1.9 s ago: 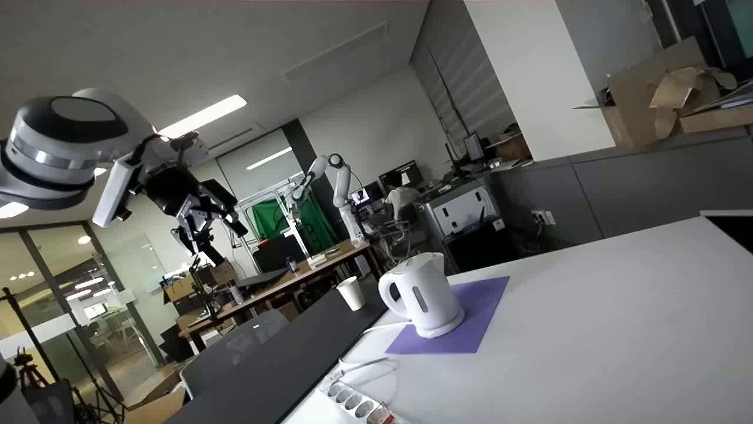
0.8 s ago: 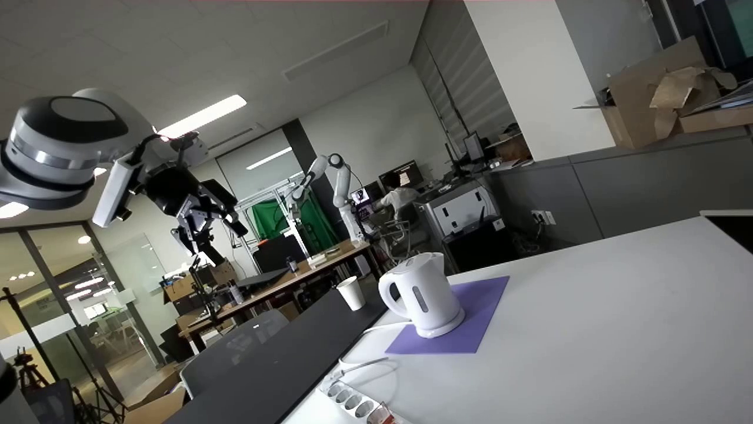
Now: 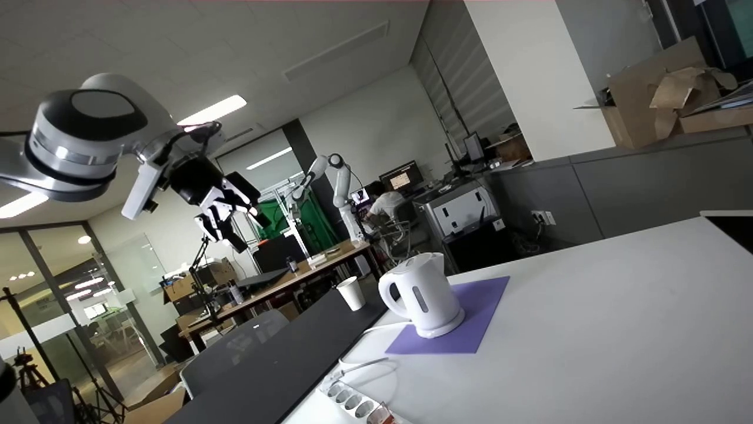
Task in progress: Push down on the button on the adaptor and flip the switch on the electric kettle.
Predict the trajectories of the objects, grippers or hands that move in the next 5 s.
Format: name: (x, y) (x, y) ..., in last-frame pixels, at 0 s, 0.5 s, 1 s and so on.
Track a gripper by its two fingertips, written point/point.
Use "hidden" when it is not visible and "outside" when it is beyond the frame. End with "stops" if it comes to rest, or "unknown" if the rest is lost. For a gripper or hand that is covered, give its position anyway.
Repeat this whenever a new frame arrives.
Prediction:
gripper: (267, 225)/(245, 248) (305, 252)/(290, 262) (319, 292)/(317, 292) (327, 320)/(327, 320) (328, 318)/(328, 318) (337, 340)/(337, 340) (363, 379)/(362, 379) (383, 396)/(382, 396) (388, 423)/(387, 423) outside outside

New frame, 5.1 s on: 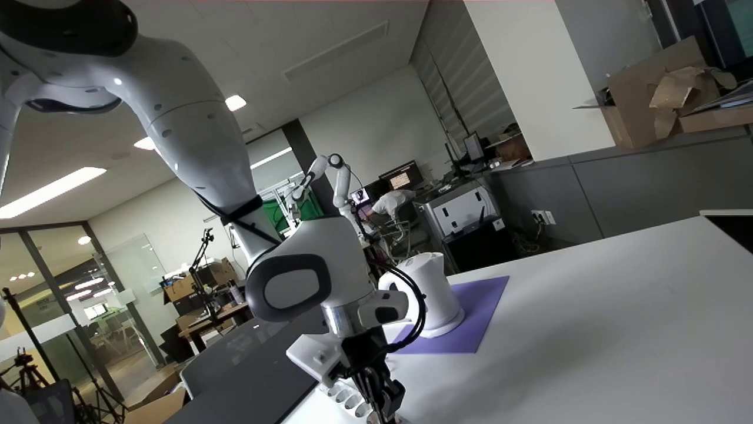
gripper: outside outside (373, 412)/(373, 412) (383, 393)/(383, 393) (392, 359)/(392, 359) (381, 335)/(381, 335) (381, 335)/(381, 335) (381, 335)/(381, 335) (383, 332)/(382, 333) (394, 270)/(394, 270) (383, 239)/(383, 239)

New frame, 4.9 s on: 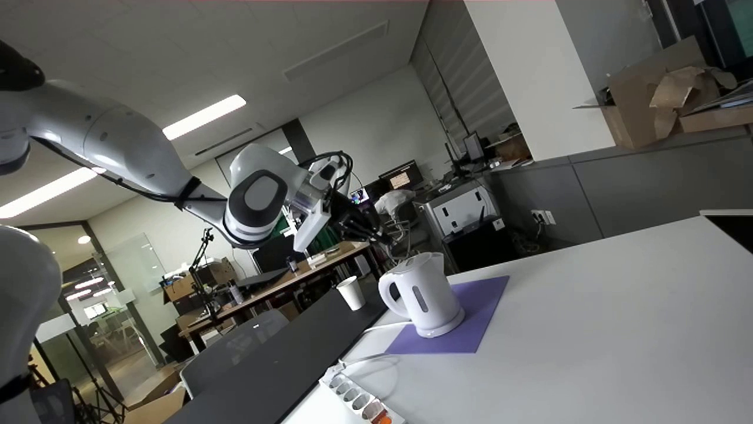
gripper: (388, 240)/(388, 241) (369, 250)/(369, 250) (376, 273)/(376, 273) (386, 274)/(386, 274) (381, 271)/(380, 271) stops

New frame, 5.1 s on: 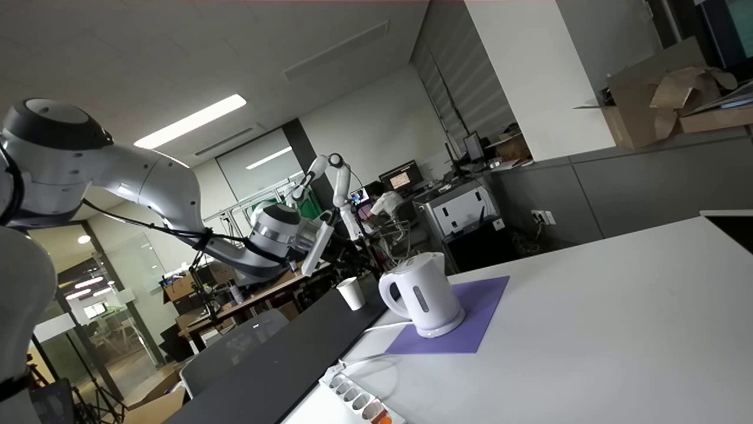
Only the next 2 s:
gripper: (379, 271)/(378, 272) (374, 256)/(374, 257) (368, 243)/(366, 247) (371, 232)/(359, 248) (374, 230)/(354, 252)

